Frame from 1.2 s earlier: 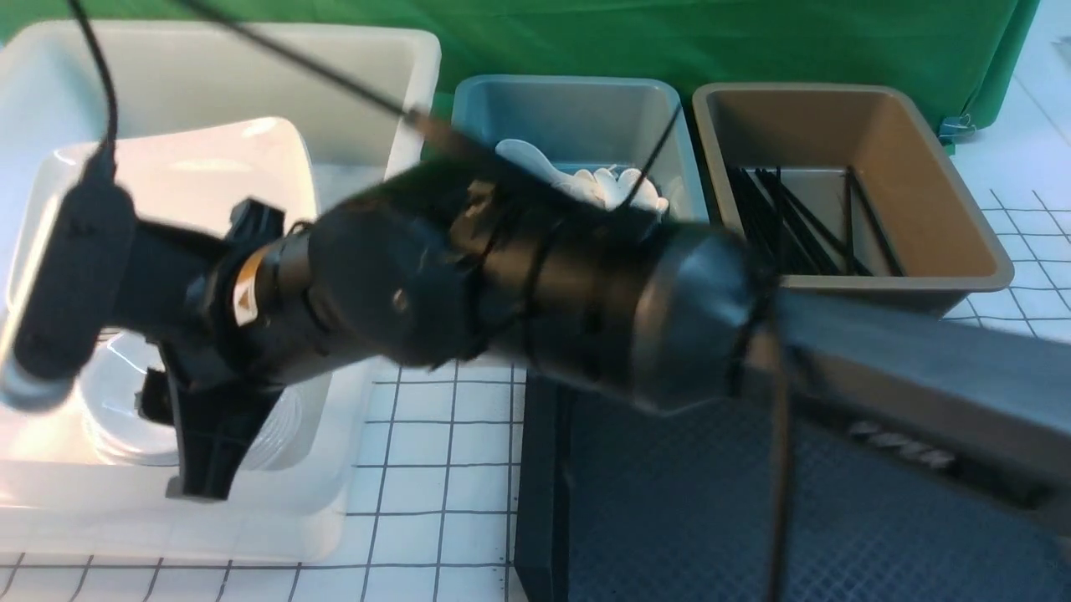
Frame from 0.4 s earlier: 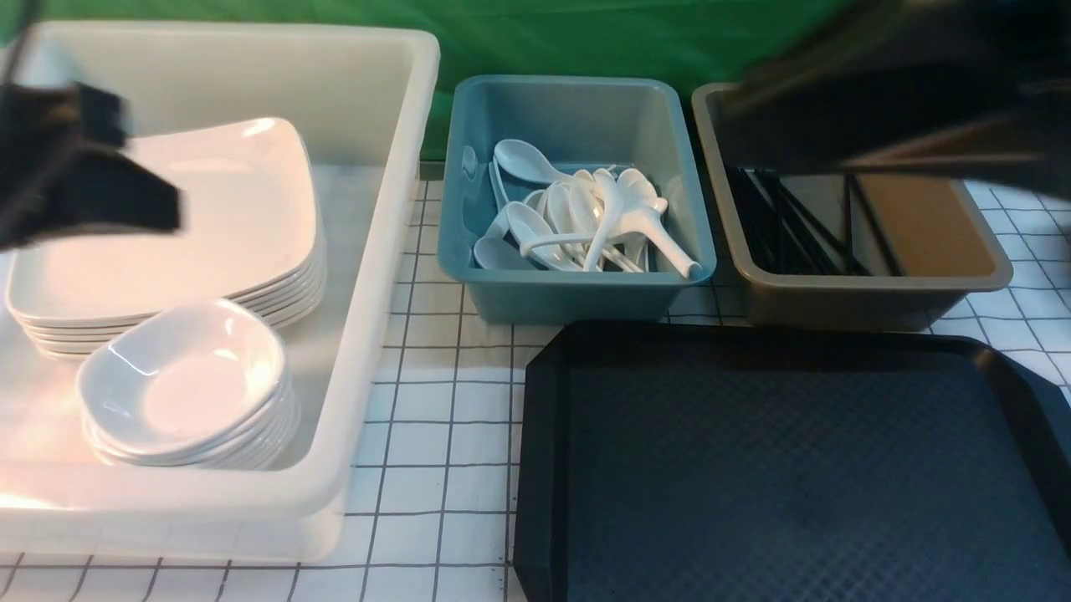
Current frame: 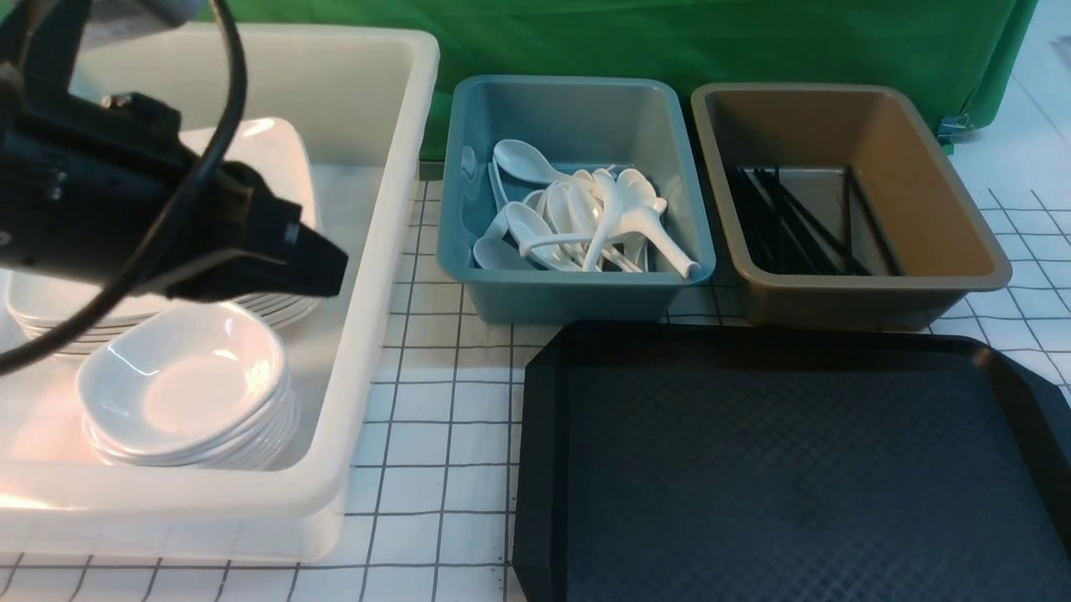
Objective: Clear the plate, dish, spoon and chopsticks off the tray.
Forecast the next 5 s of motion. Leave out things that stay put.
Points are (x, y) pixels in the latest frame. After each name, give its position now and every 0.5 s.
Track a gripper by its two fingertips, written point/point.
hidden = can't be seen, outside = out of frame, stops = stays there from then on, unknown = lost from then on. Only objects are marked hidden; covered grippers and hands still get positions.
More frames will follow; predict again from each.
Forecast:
robot's left gripper: (322, 261)/(324, 262) (332, 223)/(334, 223) (335, 212)/(337, 212) (333, 201)/(334, 201) (325, 204)/(327, 204) (319, 206)/(320, 206) (313, 225)/(315, 225) (278, 383)/(279, 384) (141, 346)/(143, 346) outside (15, 327)/(18, 328)

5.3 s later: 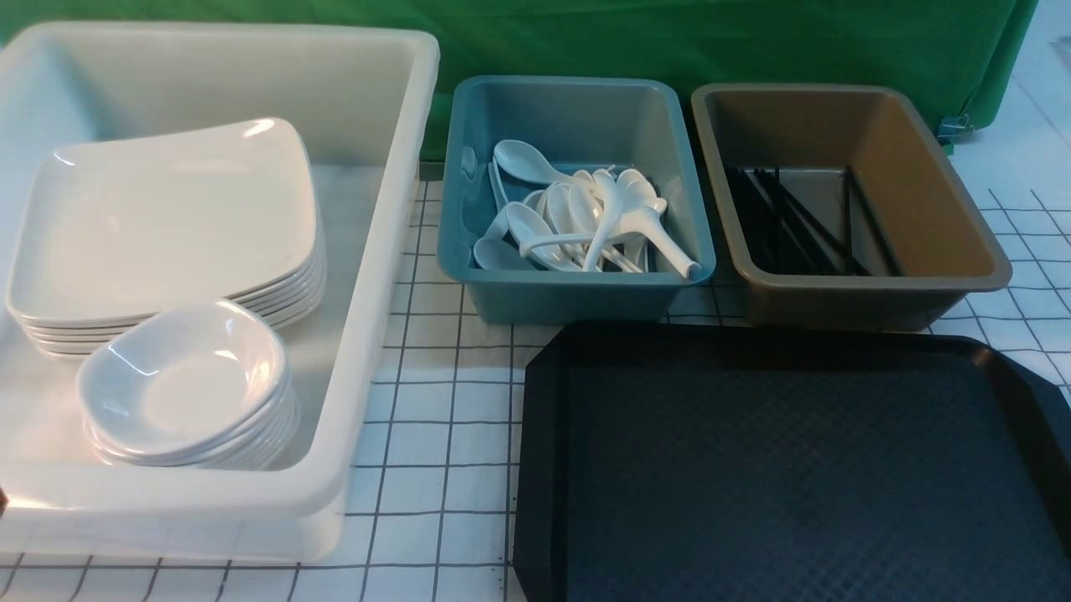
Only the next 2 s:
robot's left gripper: outside (33, 523)/(35, 523) (15, 525)/(18, 525) stops

